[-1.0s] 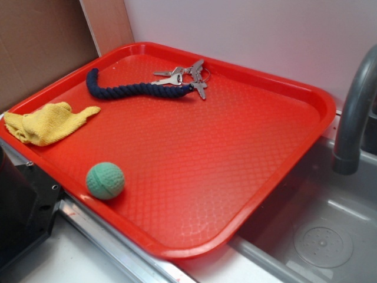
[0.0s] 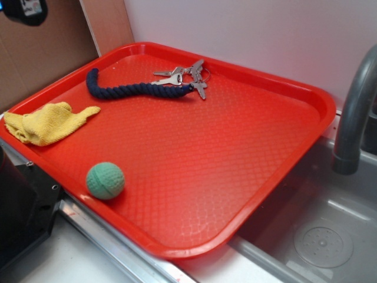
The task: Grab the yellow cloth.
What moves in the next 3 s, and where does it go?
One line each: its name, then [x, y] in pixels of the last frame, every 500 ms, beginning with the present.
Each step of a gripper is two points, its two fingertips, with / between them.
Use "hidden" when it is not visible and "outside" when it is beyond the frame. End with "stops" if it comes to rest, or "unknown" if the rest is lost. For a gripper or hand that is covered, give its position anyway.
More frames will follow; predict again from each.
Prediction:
yellow cloth: [47, 123] [47, 123] [47, 123] [47, 123] [55, 111] [65, 95] [74, 79]
robot's right gripper: [8, 14]/[38, 25] [19, 47]/[51, 58] [35, 91]/[67, 104] [45, 115]/[74, 129] [18, 121]/[46, 132] [27, 127]/[40, 132] [48, 111]/[57, 115]

